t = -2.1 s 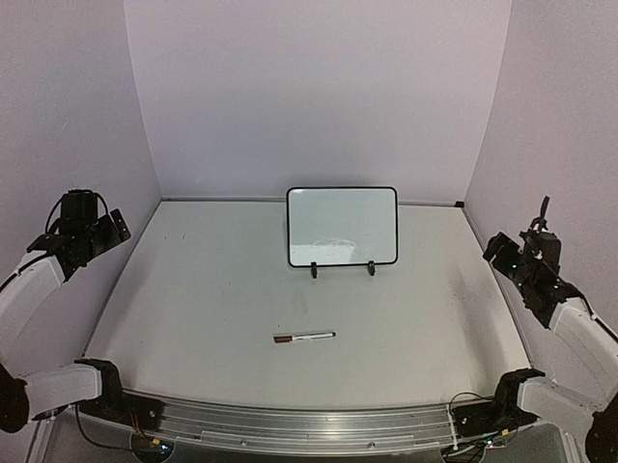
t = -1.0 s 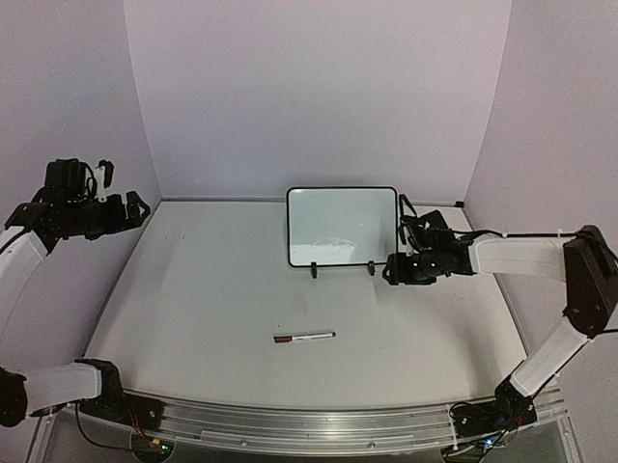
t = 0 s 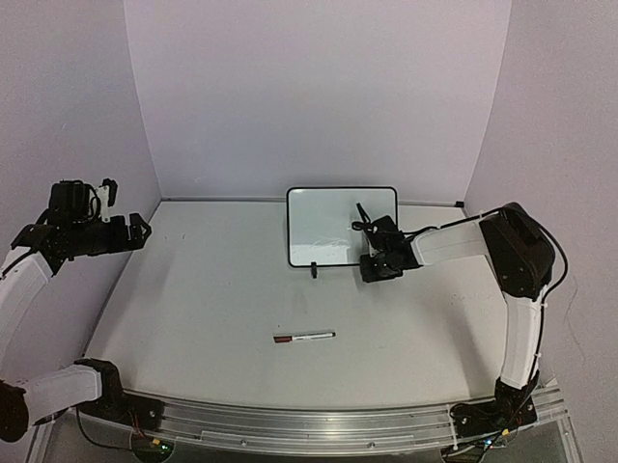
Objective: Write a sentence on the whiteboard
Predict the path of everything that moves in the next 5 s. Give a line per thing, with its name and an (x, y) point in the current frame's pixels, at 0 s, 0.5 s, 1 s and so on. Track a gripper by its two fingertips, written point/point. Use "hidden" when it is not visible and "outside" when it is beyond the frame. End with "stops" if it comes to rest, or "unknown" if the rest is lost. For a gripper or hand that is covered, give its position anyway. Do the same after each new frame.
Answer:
black-framed whiteboard: (342, 227) (334, 236) (327, 246) (316, 257) (310, 259) stops
white marker: (308, 337) (308, 337) (308, 337) (308, 337) (308, 337) (308, 337) (308, 337) (308, 337) (307, 335) (306, 334) (300, 315)
red marker cap: (283, 339) (283, 339) (283, 339) (283, 339) (283, 339) (283, 339) (283, 339) (283, 338) (284, 331) (284, 324) (282, 297)
left gripper: (152, 231)/(150, 229) (151, 232)/(149, 229) (151, 232)/(149, 230) (151, 232)/(149, 230) (151, 232)/(149, 230) (161, 229)/(160, 227) (175, 225)/(173, 222) (185, 223)/(184, 219) (175, 237)/(183, 227) (164, 252)/(182, 234) (165, 263)/(187, 239)
right gripper: (366, 272)/(374, 270) (359, 284)/(367, 282) (353, 296)/(361, 294) (344, 311)/(352, 309) (345, 308)/(353, 306) (335, 315)/(347, 312) (323, 329)/(329, 324) (312, 340)/(313, 334) (311, 340)/(313, 335) (310, 340)/(314, 335) (306, 325)/(310, 321)

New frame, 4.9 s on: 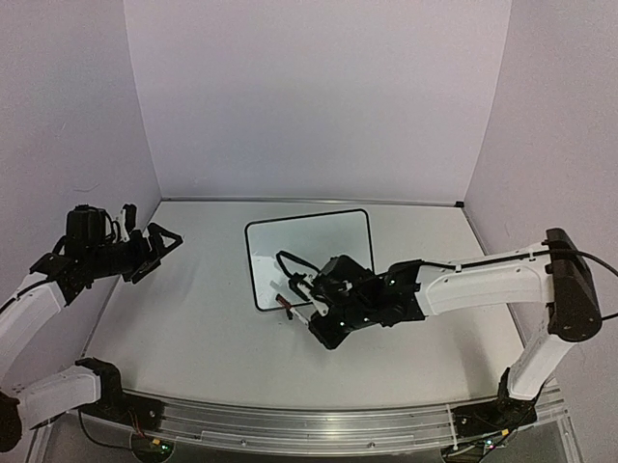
white marker: (302, 319) (287, 291) (276, 280) (272, 276) (269, 268) (267, 235) (266, 230) (265, 230) (264, 230) (263, 230) (269, 241)
red marker cap: (283, 302) (273, 270) (264, 257) (258, 253) (252, 244) (240, 214) (237, 209) (235, 210) (234, 211) (233, 211) (216, 209)
left gripper: (160, 263)/(182, 239) (200, 260)/(217, 237) (248, 264)/(267, 248) (257, 254)/(265, 246) (254, 238)/(257, 233) (240, 210)/(243, 204) (235, 206)/(239, 200) (234, 207)/(238, 200) (233, 208)/(237, 200) (232, 208)/(236, 201) (213, 207)/(216, 200)
right gripper: (308, 328)/(312, 324) (291, 305)/(296, 301) (278, 294)/(283, 290) (273, 292)/(283, 287) (270, 292)/(286, 283) (259, 260)/(288, 253) (259, 243)/(277, 238) (258, 239)/(271, 234) (257, 237)/(267, 232) (256, 235)/(262, 230) (268, 249)/(273, 244)

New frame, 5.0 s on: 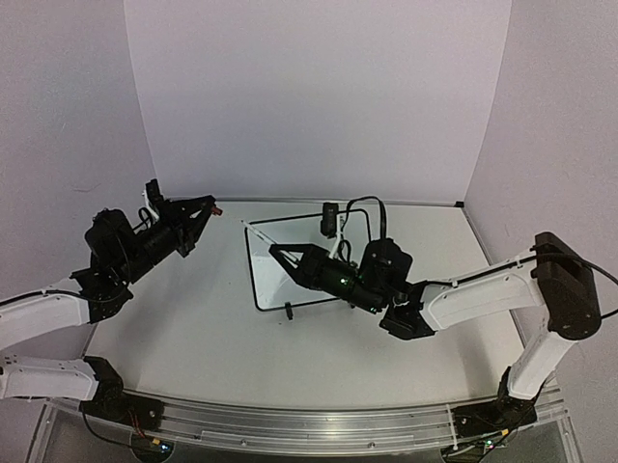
white marker: (269, 242) (310, 244) (357, 234) (351, 251) (347, 256) (348, 256) (328, 252) (306, 247) (286, 244) (275, 244) (275, 244)
red marker cap: (214, 209) (197, 225) (222, 303) (235, 344) (243, 348) (264, 349) stops
left gripper: (211, 207)/(214, 200) (195, 222)/(199, 214) (226, 299)/(229, 294) (238, 342)/(243, 337) (244, 345)/(250, 340) (253, 330)/(256, 325) (251, 296)/(254, 292) (249, 260)/(252, 256) (248, 233)/(251, 229) (251, 240)/(253, 235) (250, 243)/(252, 239)
right gripper: (269, 250)/(274, 245) (307, 251)/(312, 246) (354, 240)/(359, 234) (352, 258)/(357, 252) (348, 261)/(352, 257) (348, 261)/(352, 257) (327, 257)/(332, 253) (305, 253)/(310, 248) (284, 250)/(290, 245) (272, 249)/(278, 244) (272, 248)/(278, 243)

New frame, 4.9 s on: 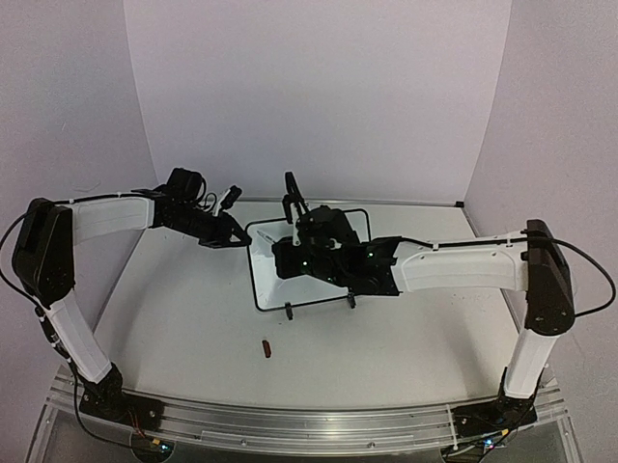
right gripper: (272, 248)/(278, 243) (271, 248)/(277, 243) (269, 247)/(275, 243) (267, 247)/(274, 243) (267, 249)/(273, 245) (270, 251)/(277, 248) (275, 248)/(281, 243) (273, 248)/(279, 243) (271, 250)/(278, 245) (270, 253)/(276, 249) (271, 262)/(278, 258)

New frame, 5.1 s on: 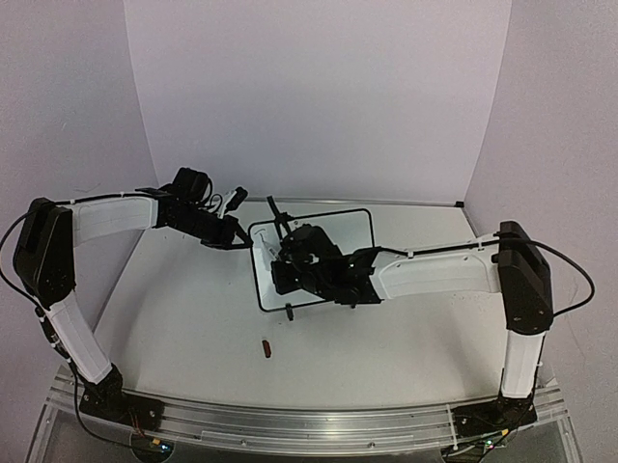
white marker: (276, 257) (277, 264) (278, 260) (283, 251) (286, 250) (286, 257) (283, 258) (284, 259) (286, 259) (288, 257) (289, 254)
right gripper: (271, 263)/(278, 259) (271, 272)/(278, 267) (274, 264)/(281, 259) (279, 256)/(286, 251) (282, 255)/(289, 250) (282, 261)/(289, 257) (280, 263)/(286, 258) (281, 264)/(287, 259) (282, 264)/(289, 259) (284, 262)/(291, 257) (286, 259)/(292, 254)

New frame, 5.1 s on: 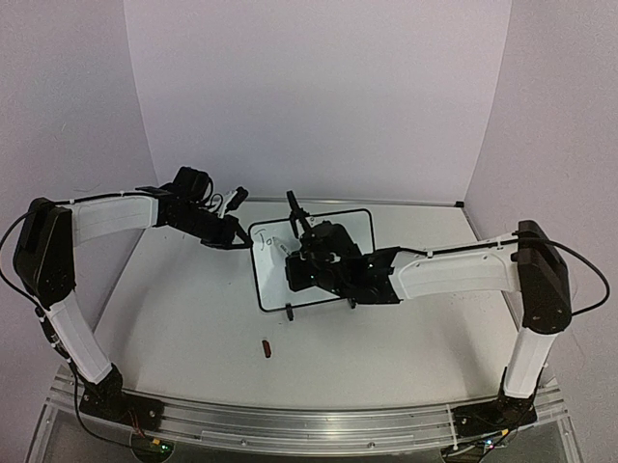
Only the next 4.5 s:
white marker: (290, 254) (290, 251) (288, 251) (291, 251) (294, 251) (296, 252) (295, 248) (295, 250) (293, 256) (289, 267)
right gripper: (286, 258)/(293, 254) (285, 255)/(292, 251) (284, 255)/(291, 250) (287, 255)/(293, 250) (290, 255)/(297, 250) (292, 255)/(299, 251) (291, 253)/(298, 248) (291, 254)/(297, 249) (290, 260)/(296, 255) (285, 271)/(292, 266)

